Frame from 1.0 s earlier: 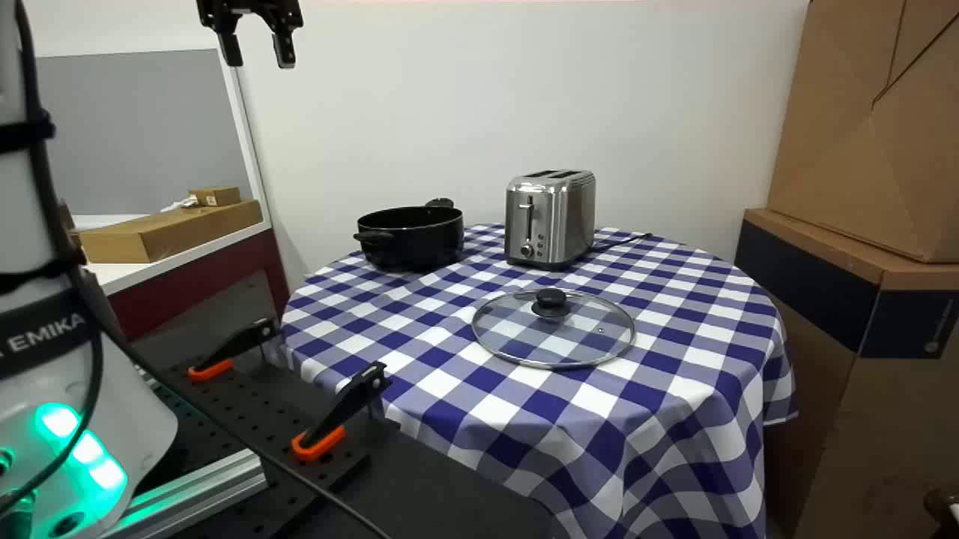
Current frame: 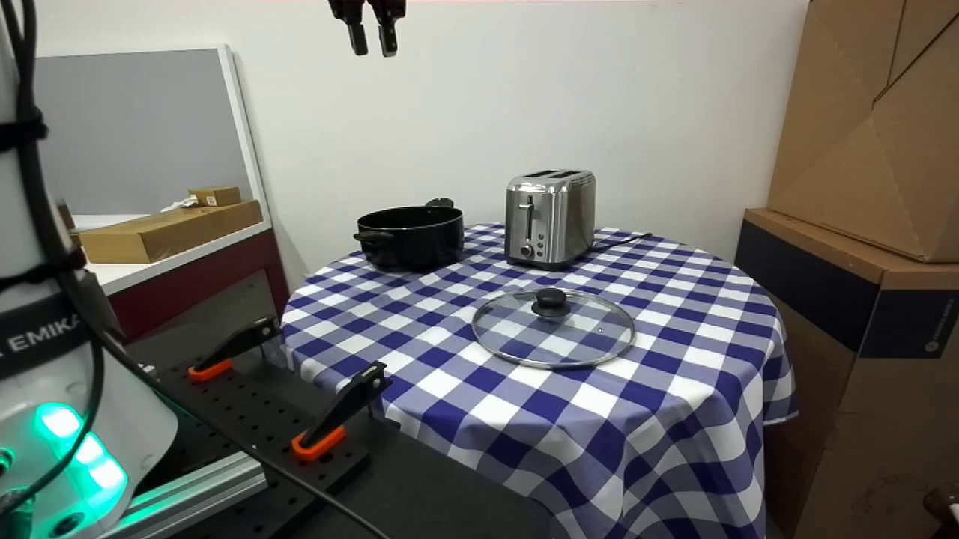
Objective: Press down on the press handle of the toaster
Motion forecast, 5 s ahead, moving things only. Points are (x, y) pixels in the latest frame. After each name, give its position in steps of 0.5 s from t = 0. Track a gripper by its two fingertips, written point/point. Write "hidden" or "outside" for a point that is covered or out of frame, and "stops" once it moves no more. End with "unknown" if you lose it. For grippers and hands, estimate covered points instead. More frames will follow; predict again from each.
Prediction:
toaster press lever: (526, 207) (526, 207) (526, 207) (526, 207) (526, 207) (526, 207) (526, 216) (526, 231) stops
gripper: (392, 57)/(364, 56) (450, 88)/(448, 89) (512, 127)/(512, 127) (526, 158)/(526, 158) (532, 174)/(532, 174) (529, 192)/(528, 192) (530, 213)/(530, 213) (530, 227)/(530, 227) (530, 236)/(530, 236) (528, 236)/(527, 236) (486, 236)/(486, 236)

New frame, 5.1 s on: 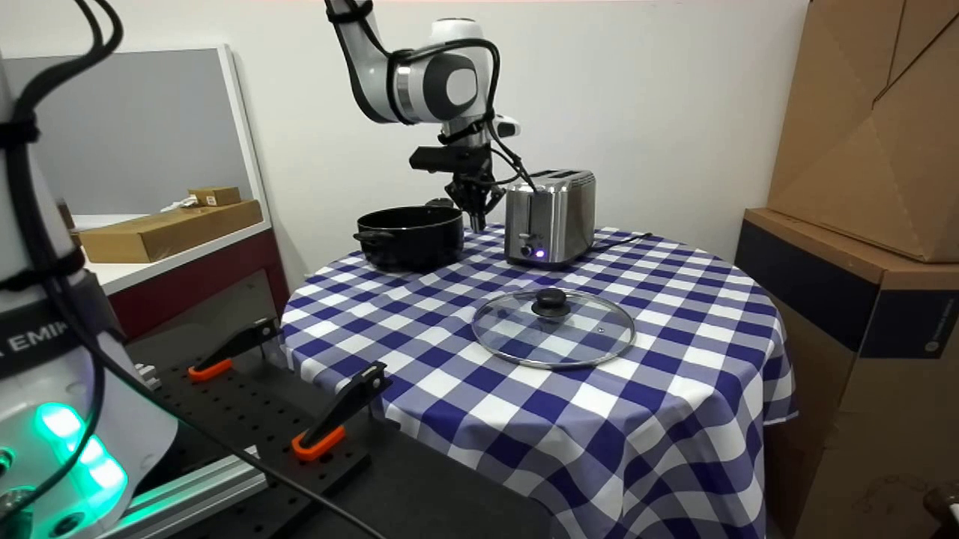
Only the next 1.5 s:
gripper: (479, 231)/(478, 231) (427, 179)/(427, 179) (423, 114)/(422, 114) (429, 103)/(416, 103)

